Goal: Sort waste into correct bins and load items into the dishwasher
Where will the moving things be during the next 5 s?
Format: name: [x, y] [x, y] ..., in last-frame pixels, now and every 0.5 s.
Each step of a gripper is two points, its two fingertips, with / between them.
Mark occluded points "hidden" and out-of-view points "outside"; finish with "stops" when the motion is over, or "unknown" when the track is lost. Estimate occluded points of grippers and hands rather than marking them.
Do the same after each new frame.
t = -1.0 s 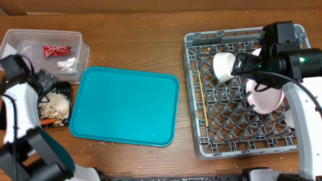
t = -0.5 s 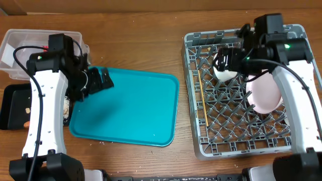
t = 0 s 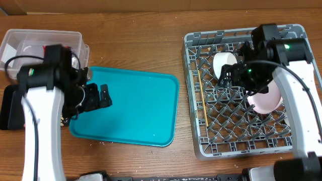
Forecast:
robot's left gripper: [84, 111]/[111, 103] [73, 122]/[105, 122] [80, 144]/[111, 143] [80, 144]/[111, 143] [80, 144]/[111, 143] [80, 144]/[111, 143] [80, 144]/[111, 143] [80, 144]/[111, 143] [80, 144]/[111, 143] [80, 144]/[111, 143] [81, 126]/[111, 126]
robot's right gripper: [219, 85]/[245, 89] [242, 97]/[272, 98] [243, 122]/[272, 124] [243, 122]/[273, 125] [248, 116]/[278, 118] [241, 109]/[269, 108] [226, 104]/[252, 100] stops

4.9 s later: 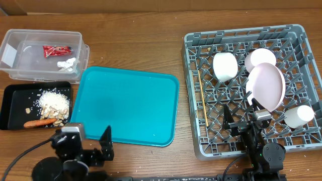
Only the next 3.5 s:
robot's left gripper: [78, 129]/[109, 129] [87, 107]/[116, 110] [88, 106]/[115, 107] stops

